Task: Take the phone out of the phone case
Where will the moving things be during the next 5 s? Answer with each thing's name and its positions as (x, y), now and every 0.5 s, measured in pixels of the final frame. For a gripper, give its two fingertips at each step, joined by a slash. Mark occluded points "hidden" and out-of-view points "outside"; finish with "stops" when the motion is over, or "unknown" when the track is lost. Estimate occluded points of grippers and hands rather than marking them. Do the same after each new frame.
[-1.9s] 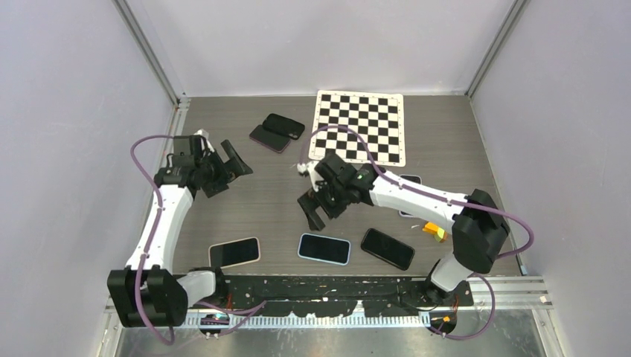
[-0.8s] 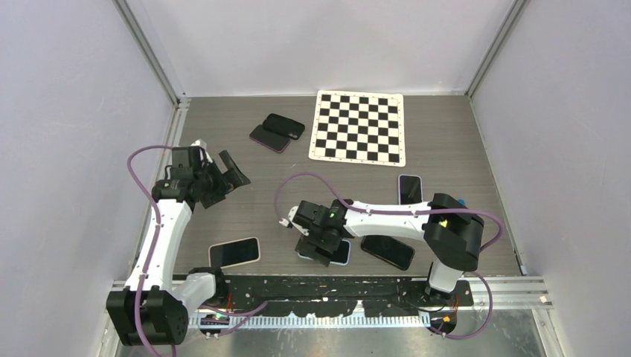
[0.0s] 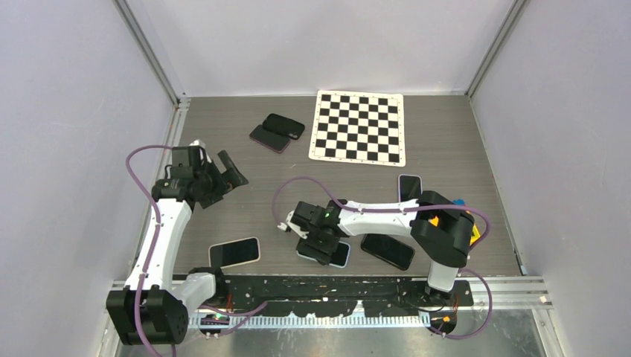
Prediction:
black phone: (323, 251) (325, 216) (310, 191) (295, 181) (291, 179) (283, 152) (271, 111) (272, 112) (271, 109) (270, 111) (272, 121)
light blue phone case: (323, 251) (325, 216) (310, 191) (295, 181) (291, 179) (283, 152) (271, 111) (272, 112) (271, 109) (270, 111) (272, 121)
robot's left gripper: (223, 196)/(246, 180) (233, 193)/(253, 176) (274, 195)/(289, 178) (283, 183)/(293, 172) (289, 173)/(290, 172) (280, 152)/(282, 151) (268, 102)/(269, 101) (267, 104)/(267, 102) (266, 100)/(267, 98) (265, 104)/(265, 101) (268, 117)/(267, 114)
robot's right gripper: (325, 258)/(332, 240) (321, 226)/(337, 212) (301, 195)/(319, 189) (290, 187)/(307, 182) (282, 185)/(299, 182) (291, 174)/(309, 174) (291, 142)/(303, 140) (290, 126)/(297, 128) (280, 138)/(282, 138) (280, 137)/(281, 137) (282, 142)/(286, 141)

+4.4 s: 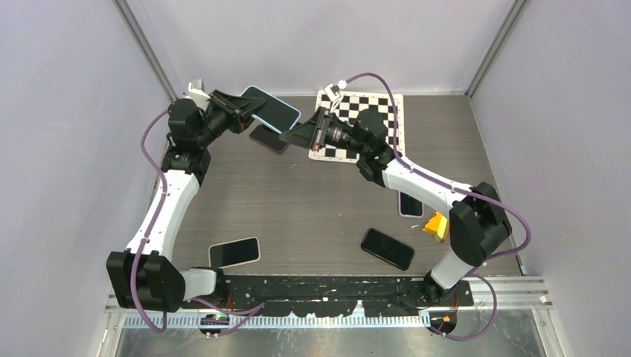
black phone: (270, 109) (272, 119) (274, 129) (275, 137) (274, 135) (268, 128) (264, 124) (261, 119) (260, 116) stops
light blue phone case: (270, 109) (272, 119) (274, 129) (275, 137) (274, 135) (268, 128) (264, 124) (261, 119) (260, 116) stops
robot's left gripper: (266, 102)/(266, 100) (267, 116)/(267, 113) (270, 124)/(270, 121) (275, 127)/(275, 126) (275, 127)/(275, 126) (271, 115)/(271, 112) (273, 114)/(272, 111) (267, 108)/(266, 106) (263, 106)/(263, 103) stops
robot's right gripper: (280, 137)/(281, 137) (282, 142)/(284, 141) (294, 148)/(305, 145) (295, 153)/(299, 153) (293, 154)/(294, 154) (286, 145)/(285, 145) (279, 146)/(278, 146) (283, 140)/(285, 139) (282, 142)/(287, 142) (283, 135)/(284, 136) (281, 132)/(283, 133)

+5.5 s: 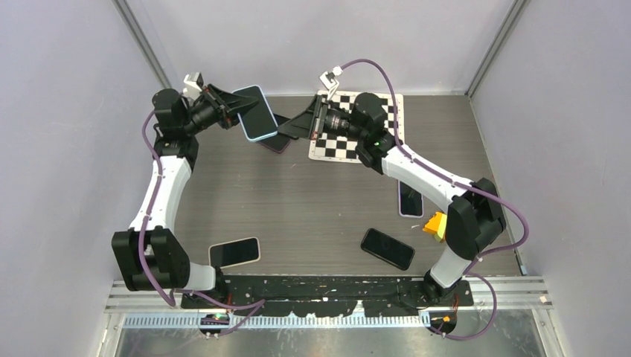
black phone: (255, 113) (254, 99) (253, 94) (254, 105) (260, 106) (262, 106) (264, 106) (266, 103) (268, 100) (280, 99) (283, 106)
light blue phone case: (255, 113) (254, 99) (253, 94) (254, 105) (260, 106) (262, 106) (264, 106) (266, 104) (268, 101) (280, 99) (283, 107)
robot's left gripper: (259, 102)/(258, 99) (251, 80)/(250, 77) (253, 77)/(252, 75) (253, 95)/(252, 92) (259, 98)/(258, 95) (259, 96)/(257, 94) (262, 97)/(261, 94) (266, 95)/(264, 92) (268, 91)/(267, 88) (283, 85)/(282, 83) (288, 123)/(293, 103)
robot's right gripper: (277, 130)/(278, 130) (280, 123)/(281, 124) (282, 145)/(297, 147) (267, 135)/(278, 132) (262, 132)/(275, 133) (263, 128)/(276, 131) (267, 126)/(278, 130) (285, 110)/(291, 115) (285, 110)/(289, 113) (282, 106)/(283, 109) (280, 114)/(281, 116)

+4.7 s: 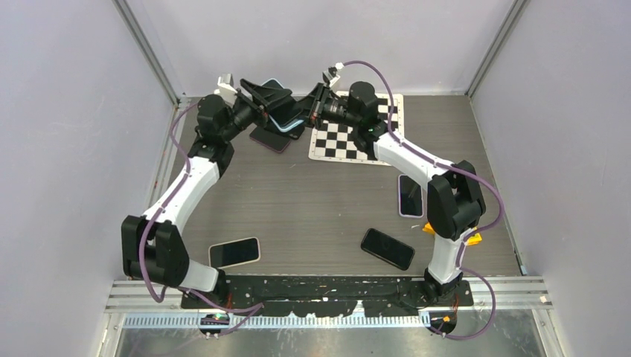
black phone: (282, 105) (284, 108) (285, 110) (285, 109) (283, 104) (281, 98) (284, 104) (285, 117) (286, 133) (229, 159) (228, 169)
light blue phone case: (282, 106) (284, 109) (285, 111) (285, 110) (283, 105) (281, 99) (284, 105) (286, 117) (312, 109) (305, 119) (270, 136)
robot's left gripper: (291, 104)/(292, 91) (276, 139)/(282, 117) (277, 138)/(279, 129) (281, 132)/(282, 121) (283, 127)/(283, 117) (282, 115)/(281, 109) (284, 119)/(283, 118) (283, 133)/(283, 132) (282, 149)/(282, 148) (227, 169)/(228, 168) (229, 179)/(229, 178)
robot's right gripper: (280, 112)/(281, 114) (284, 115)/(285, 117) (286, 119)/(288, 121) (286, 119)/(287, 121) (283, 116)/(284, 118) (280, 107)/(280, 109) (283, 115)/(284, 117) (291, 126)/(293, 126) (315, 119)/(317, 120) (308, 127)/(311, 129) (272, 145)/(275, 146)

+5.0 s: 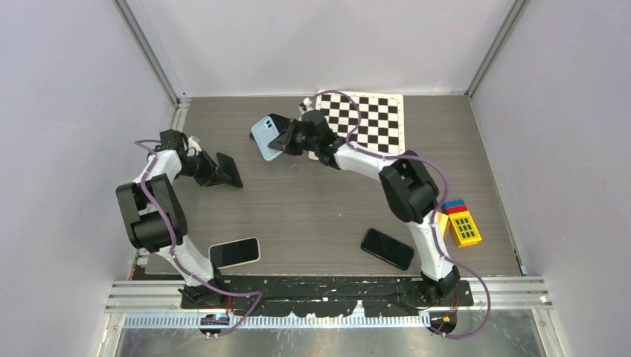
black phone: (229, 170) (219, 167) (217, 175) stops
light blue phone case: (267, 138) (245, 161) (240, 164) stops
robot's left gripper: (229, 179)/(230, 178) (218, 177)/(219, 176) (205, 190)/(209, 186) (200, 191)/(210, 181) (190, 178)/(206, 162) (173, 150)/(193, 132) (177, 161)/(196, 142) (177, 160)/(196, 142) (177, 158)/(197, 140) stops
robot's right gripper: (269, 146)/(272, 147) (247, 167)/(250, 168) (242, 171)/(244, 173) (232, 173)/(240, 176) (240, 177)/(260, 177) (257, 185)/(279, 175) (252, 261)/(259, 236) (255, 264)/(259, 237) (249, 257)/(252, 230) (248, 258)/(246, 233) (258, 257)/(257, 232)

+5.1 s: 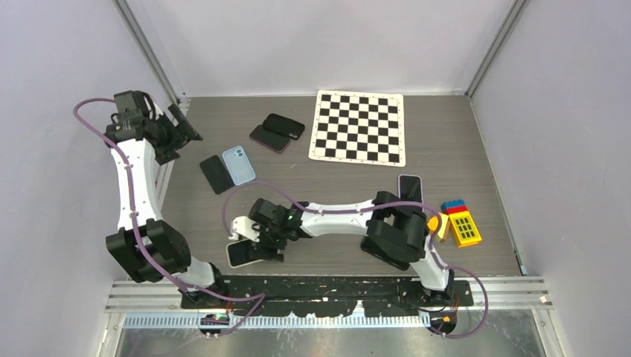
phone in cream case: (251, 251) (270, 244) (270, 244) (271, 237) (284, 207) (291, 166) (280, 160) (281, 159) (282, 153) (281, 138) (281, 124)
robot's left gripper: (180, 154)/(201, 137) (184, 151)/(204, 133) (184, 151)/(203, 133) (187, 148)/(206, 130) (224, 152)/(234, 132) (262, 154)/(272, 136) (276, 149)/(282, 137) (285, 155)/(288, 150) (285, 154)/(286, 152) (285, 134)/(287, 133) (285, 116)/(286, 116)
robot's right gripper: (271, 256)/(271, 231) (289, 252)/(292, 225) (278, 256)/(278, 229) (268, 252)/(271, 230) (279, 217)/(293, 200) (283, 170)/(301, 163) (271, 162)/(289, 157) (272, 162)/(290, 158) (273, 169)/(294, 160) (294, 143)/(315, 139) (294, 139)/(308, 140)

